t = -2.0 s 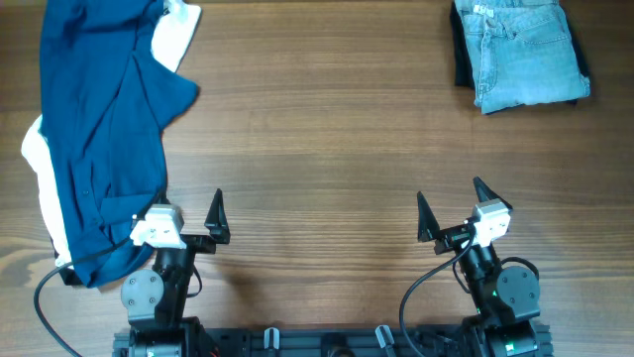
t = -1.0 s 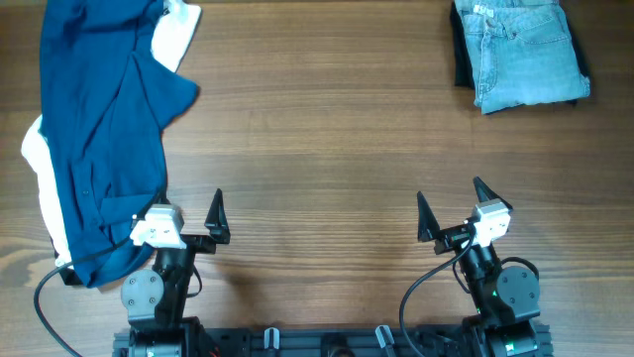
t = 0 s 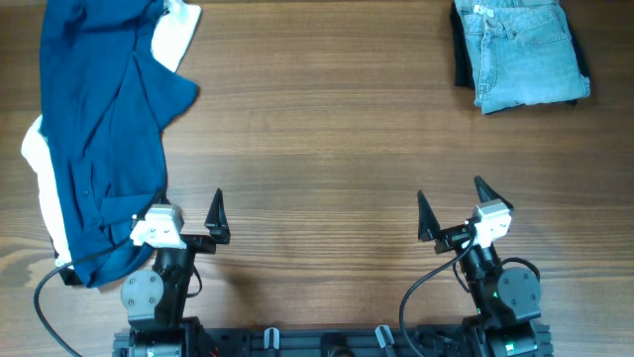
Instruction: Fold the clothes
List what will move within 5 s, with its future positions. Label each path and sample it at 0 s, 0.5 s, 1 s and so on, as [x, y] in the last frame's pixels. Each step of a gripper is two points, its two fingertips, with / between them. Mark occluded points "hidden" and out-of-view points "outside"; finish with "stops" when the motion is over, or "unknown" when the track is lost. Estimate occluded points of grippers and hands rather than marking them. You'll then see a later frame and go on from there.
blue shirt: [105, 129] [105, 129] [105, 129] [105, 129] [105, 129] [122, 86] [170, 83] [220, 91] [226, 93] [250, 96] [290, 108]
robot's left gripper: [166, 188]/[218, 191] [162, 187]/[215, 191] [149, 185]/[202, 176] [152, 196]/[191, 183] [167, 206]/[167, 206] [179, 116]/[179, 116] [248, 5]/[248, 5] [259, 5]/[259, 5] [262, 15]/[262, 15] [261, 20]/[261, 20] [199, 68]/[199, 68]
robot's right gripper: [422, 192]/[475, 178] [422, 185]/[478, 163] [386, 131]/[432, 105] [362, 117]/[400, 100] [363, 117]/[399, 101] [368, 101]/[395, 89] [381, 96]/[406, 86] [328, 122]/[348, 100] [294, 117]/[310, 93] [302, 100]/[303, 99] [436, 46]/[436, 46]

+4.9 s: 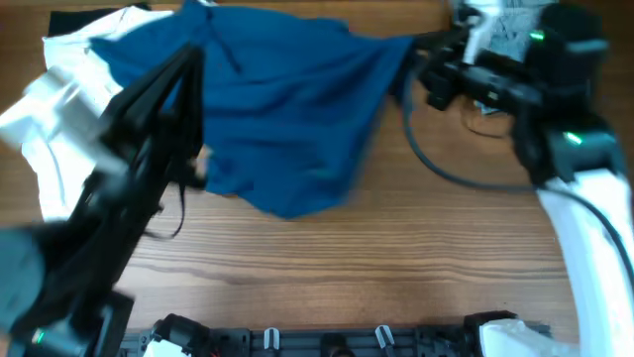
blue shirt: [269, 99] [374, 145] [365, 145] [363, 145] [363, 145] [361, 141] [349, 99] [338, 130] [329, 151] [323, 161] [317, 164]
robot's left gripper: [198, 51]/[198, 51] [288, 96]/[288, 96] [298, 66]/[314, 69] [318, 51]/[339, 63] [336, 84]/[346, 95] [319, 67]/[319, 67] outside [185, 89]/[185, 89] [205, 165]/[205, 165] [194, 213]/[226, 205] [156, 171]/[189, 150]
robot's right gripper: [404, 45]/[404, 45] [435, 52]/[436, 52] [429, 49]/[429, 49] [440, 55]/[441, 54] [439, 55]/[440, 55] [440, 53]/[440, 53] [474, 32]/[474, 32] [459, 69]/[459, 69] [449, 85]/[449, 85] [447, 111]/[448, 112] [438, 100]/[460, 104]

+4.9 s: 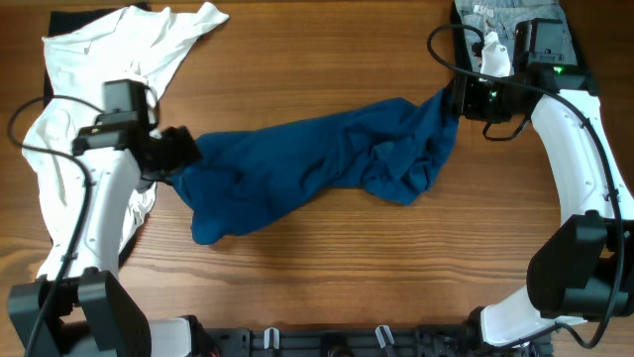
blue shirt: [317, 164] [317, 164] [302, 150] [286, 138] [282, 136] [288, 139] [308, 153] [323, 163] [329, 164] [325, 153] [317, 121]
robot's left gripper: [161, 173]/[196, 153] [188, 184]/[206, 171] [174, 105]/[175, 105] [138, 60]/[138, 60] [142, 59]/[143, 59] [142, 60]/[142, 60] [149, 111]/[149, 111] [153, 137]/[153, 137] [153, 128]/[153, 128] [151, 118]/[151, 118] [134, 61]/[134, 61]
robot's right gripper: [438, 101]/[460, 105] [438, 98]/[460, 102] [442, 91]/[454, 93] [456, 86]/[456, 86] [394, 93]/[417, 90] [408, 100]/[408, 100] [472, 173]/[472, 173] [459, 164]/[486, 173] [443, 118]/[470, 125] [435, 117]/[435, 117] [474, 50]/[474, 50]

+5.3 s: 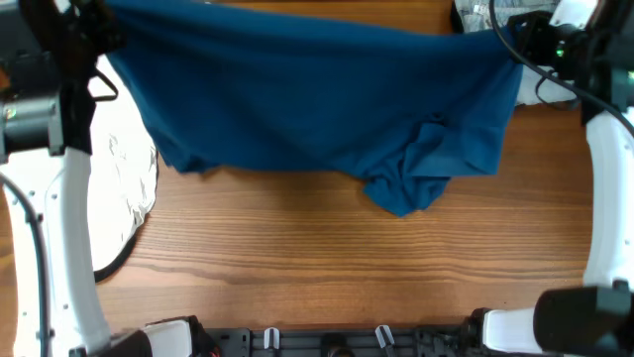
blue shirt: [315, 97] [322, 80] [319, 102] [359, 35] [355, 58] [349, 87] [358, 124] [351, 142] [347, 143] stops
robot's left gripper: [88, 1]/[88, 1] outside outside outside outside [156, 64]/[157, 64] [157, 125]/[157, 125] [178, 168]/[178, 168] [167, 151]/[167, 151] [167, 159]/[167, 159] [139, 148]/[183, 125]
robot's right gripper: [514, 20]/[514, 20] outside outside outside outside [480, 26]/[481, 26] [514, 108]/[514, 108] [480, 181]/[480, 181] [485, 130]/[485, 130] [456, 136]/[456, 136] [457, 80]/[490, 83]

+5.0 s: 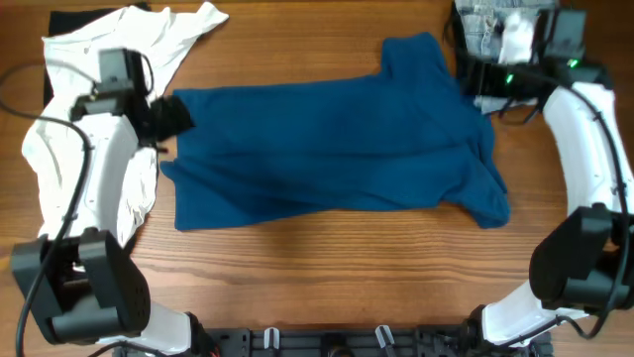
blue shirt: [345, 143] [345, 143] [345, 143] [345, 143] [343, 143] [341, 143] [338, 143] [335, 143] [333, 153] [334, 170] [337, 173]
robot's left gripper: [139, 140]/[184, 118] [158, 93]/[201, 83] [160, 88]/[197, 82] [184, 94]/[189, 94] [179, 83]/[179, 83] [176, 86]/[176, 86] [175, 85]/[176, 85] [167, 76]/[167, 76] [160, 113]/[160, 113] [151, 153]/[165, 150] [140, 164]/[187, 154]
robot's right gripper: [460, 72]/[492, 75] [448, 46]/[480, 42] [449, 44]/[479, 40] [447, 34]/[478, 30] [435, 29]/[461, 25] [420, 46]/[444, 45] [426, 53]/[426, 53] [438, 34]/[439, 34] [453, 101]/[454, 101] [472, 140]/[472, 140] [450, 116]/[486, 120]

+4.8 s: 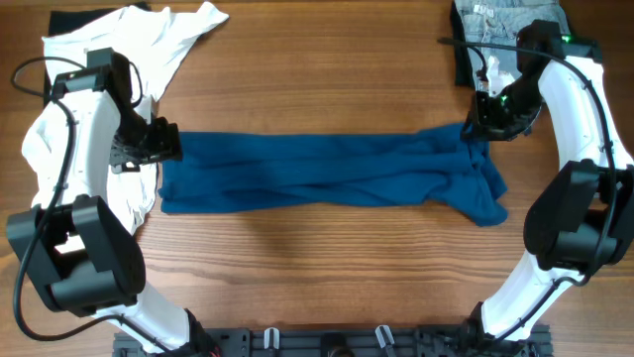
blue shirt: [337, 173] [337, 173] [337, 173] [337, 174] [326, 170] [348, 171] [369, 172] [371, 172] [366, 171] [359, 169] [367, 164]
robot's left gripper: [144, 168]/[182, 158] [140, 144]/[182, 140] [170, 174]/[203, 172] [190, 172]/[191, 172] [158, 154]/[158, 154] [209, 138]/[210, 137] [301, 146]/[302, 146] [283, 146]/[328, 149] [231, 144]/[277, 140] stops
robot's right gripper: [462, 135]/[476, 137] [438, 107]/[472, 107] [435, 105]/[468, 105] [434, 99]/[460, 99] [428, 124]/[438, 125] [425, 119]/[435, 120] [425, 115]/[436, 116] [427, 120]/[442, 122] [444, 164]/[480, 181] [445, 182]/[481, 202] [442, 177]/[442, 178]

